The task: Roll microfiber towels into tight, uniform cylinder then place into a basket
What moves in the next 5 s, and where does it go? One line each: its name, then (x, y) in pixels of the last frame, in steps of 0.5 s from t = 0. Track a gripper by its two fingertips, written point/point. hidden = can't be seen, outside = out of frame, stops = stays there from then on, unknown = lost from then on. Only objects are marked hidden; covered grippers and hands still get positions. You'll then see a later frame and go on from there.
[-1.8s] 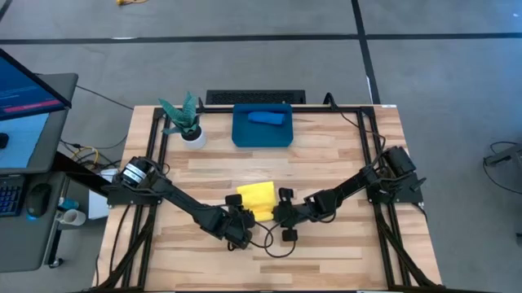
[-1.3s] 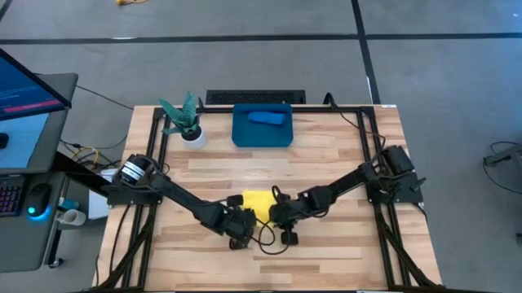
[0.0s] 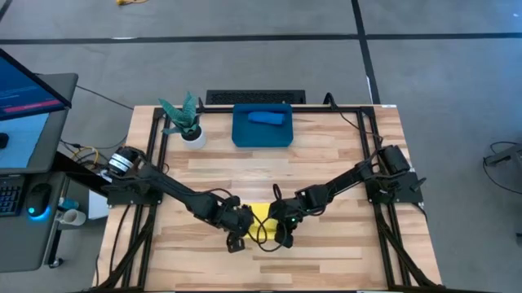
robot's left gripper: (245, 228)/(246, 233) (252, 244)/(251, 247) (255, 233)/(255, 233) (250, 223)/(250, 223) (253, 221)/(253, 221) (252, 231)/(252, 231) (248, 226)/(248, 226) stops
robot's right gripper: (275, 236)/(276, 235) (274, 234)/(274, 233) (274, 234)/(274, 233) (275, 235)/(275, 234) (275, 235)/(275, 234) (275, 235)/(275, 234) (275, 236)/(276, 234) (277, 231)/(277, 227) (286, 234)/(285, 228) (276, 243)/(274, 236) (271, 231)/(269, 225)

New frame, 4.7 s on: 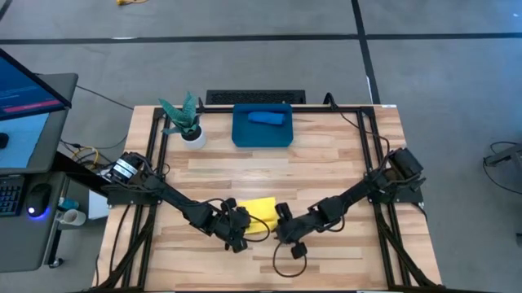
robot's left gripper: (247, 225)/(247, 225) (248, 224)/(248, 224) (250, 224)/(250, 224) (250, 223)/(250, 225) (250, 219)/(251, 228) (255, 231)/(255, 240) (253, 221)/(253, 230) (249, 222)/(250, 224) (248, 230)/(248, 230) stops
robot's right gripper: (274, 239)/(271, 232) (274, 229)/(272, 223) (276, 225)/(275, 219) (276, 225)/(275, 219) (277, 225)/(275, 219) (277, 225)/(276, 219) (277, 225)/(276, 219) (277, 228)/(276, 222) (277, 232)/(276, 226) (281, 240)/(280, 233) (281, 235)/(279, 229)

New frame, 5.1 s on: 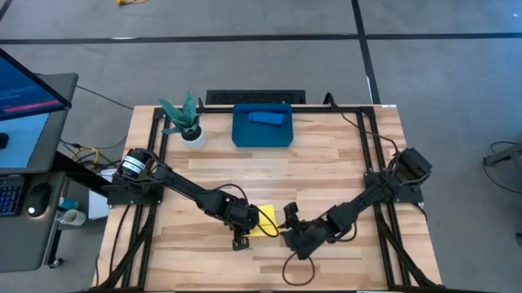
robot's left gripper: (248, 231)/(248, 232) (248, 231)/(248, 232) (249, 231)/(249, 232) (249, 231)/(249, 232) (249, 230)/(249, 231) (247, 226)/(247, 227) (245, 228)/(246, 232) (236, 225)/(236, 232) (248, 240)/(248, 245) (248, 225)/(248, 227) (250, 219)/(250, 220)
robot's right gripper: (279, 234)/(277, 228) (276, 240)/(272, 233) (275, 236)/(271, 226) (274, 230)/(272, 222) (272, 220)/(272, 215) (274, 233)/(274, 231) stops

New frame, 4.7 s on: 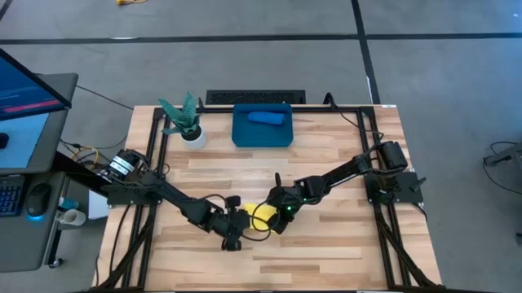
yellow microfiber towel: (261, 217) (263, 216) (265, 215) (266, 214) (266, 213) (266, 211) (264, 209) (263, 207) (264, 209) stops
robot's right gripper: (273, 230)/(274, 229) (274, 233)/(275, 230) (279, 235)/(281, 228) (286, 240)/(282, 229) (281, 238)/(278, 230) (277, 231)/(276, 224) (275, 219)/(275, 213) (273, 211)/(274, 205) (274, 211)/(275, 205) (284, 222)/(283, 215) (279, 232)/(277, 226)

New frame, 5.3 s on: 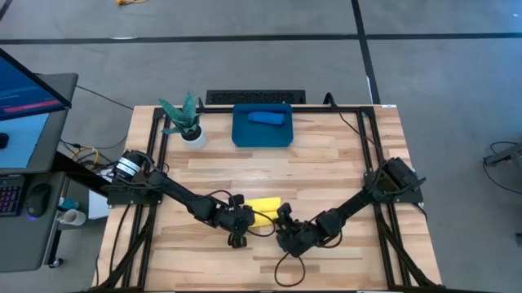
yellow microfiber towel: (264, 212) (264, 212) (262, 211) (261, 210) (260, 210) (260, 210) (260, 210) (264, 222) (269, 234) stops
robot's left gripper: (248, 225)/(248, 225) (248, 225)/(248, 226) (250, 226)/(250, 226) (249, 227)/(249, 227) (251, 222)/(251, 227) (249, 210)/(251, 221) (248, 212)/(249, 221) (250, 227)/(250, 228) (250, 240)/(251, 243) (250, 239)/(250, 242) (245, 238)/(245, 242)
robot's right gripper: (276, 231)/(272, 221) (279, 222)/(276, 210) (279, 221)/(278, 210) (278, 216)/(278, 213) (277, 217)/(277, 214) (278, 217)/(278, 214) (278, 217)/(278, 214) (282, 230)/(282, 227) (288, 245)/(288, 242) stops

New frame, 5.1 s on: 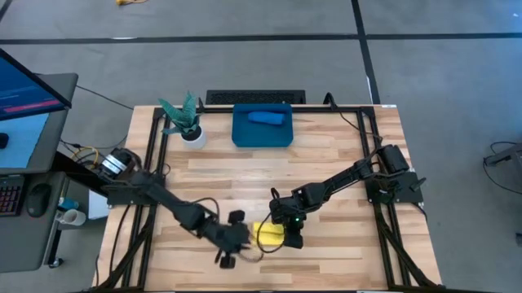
yellow microfiber towel: (270, 234) (271, 234) (271, 233) (272, 231) (275, 227) (276, 226) (276, 226) (274, 224) (272, 223) stops
robot's left gripper: (250, 243)/(249, 247) (261, 244)/(260, 248) (263, 232)/(263, 235) (261, 228)/(261, 231) (261, 226)/(262, 229) (261, 226)/(262, 229) (261, 226)/(262, 229) (262, 226)/(263, 229) (263, 228)/(264, 232) (269, 231)/(269, 235) (264, 219)/(265, 223)
robot's right gripper: (287, 241)/(287, 239) (288, 241)/(288, 238) (288, 240)/(288, 238) (287, 242)/(287, 236) (295, 230)/(294, 219) (295, 247)/(290, 236) (285, 237)/(283, 230) (281, 223)/(281, 217) stops

